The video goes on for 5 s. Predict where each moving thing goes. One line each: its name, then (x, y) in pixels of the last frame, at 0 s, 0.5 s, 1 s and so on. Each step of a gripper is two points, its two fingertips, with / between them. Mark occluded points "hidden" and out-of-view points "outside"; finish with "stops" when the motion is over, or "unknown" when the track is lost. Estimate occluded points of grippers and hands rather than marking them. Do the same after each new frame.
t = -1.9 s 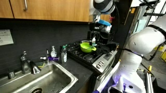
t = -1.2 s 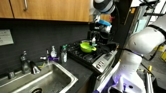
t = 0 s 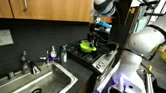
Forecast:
black robot gripper: (91, 47)/(95, 47) (84, 43)/(86, 43) (85, 46)/(88, 46) (85, 49)/(91, 49) (86, 53)/(93, 53) (88, 51)/(96, 52) (90, 50)/(98, 52) (91, 52)/(99, 54) (93, 53)/(101, 56) (96, 53)/(104, 57) (98, 52)/(105, 57)

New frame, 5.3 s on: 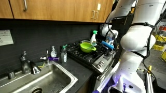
black robot gripper: (98, 52)/(105, 57) (101, 48)/(107, 53) (102, 48)/(108, 54) (104, 51)/(108, 57) (105, 53)/(107, 60) (106, 53)/(108, 59) (108, 52)/(108, 59) (108, 52)/(108, 59) (108, 52)/(109, 59) (110, 52)/(110, 58) (111, 51)/(111, 58)

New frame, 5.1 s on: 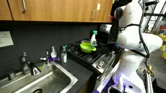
black robot gripper: (111, 51)/(112, 58) (116, 48)/(116, 54) (114, 47)/(115, 52) (112, 47)/(112, 52) (111, 47)/(112, 52) (111, 47)/(111, 52) (110, 48)/(111, 53) (110, 49)/(111, 54) stops

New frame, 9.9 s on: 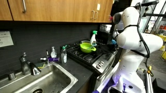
black robot gripper: (112, 51)/(112, 53) (111, 51)/(112, 53) (111, 51)/(112, 53) (111, 51)/(112, 53) (111, 51)/(112, 53) (112, 51)/(112, 53) (112, 51)/(112, 53) (112, 50)/(112, 54) (110, 50)/(112, 54) (109, 51)/(111, 56) (111, 51)/(114, 56)

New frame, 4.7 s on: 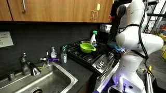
black robot gripper: (108, 51)/(112, 57) (113, 51)/(116, 56) (117, 51)/(121, 56) (121, 50)/(124, 55) (120, 49)/(124, 54) (118, 49)/(122, 54) (118, 49)/(121, 54) (118, 48)/(121, 54) (116, 47)/(119, 52) (113, 48)/(115, 53) (109, 49)/(112, 54)

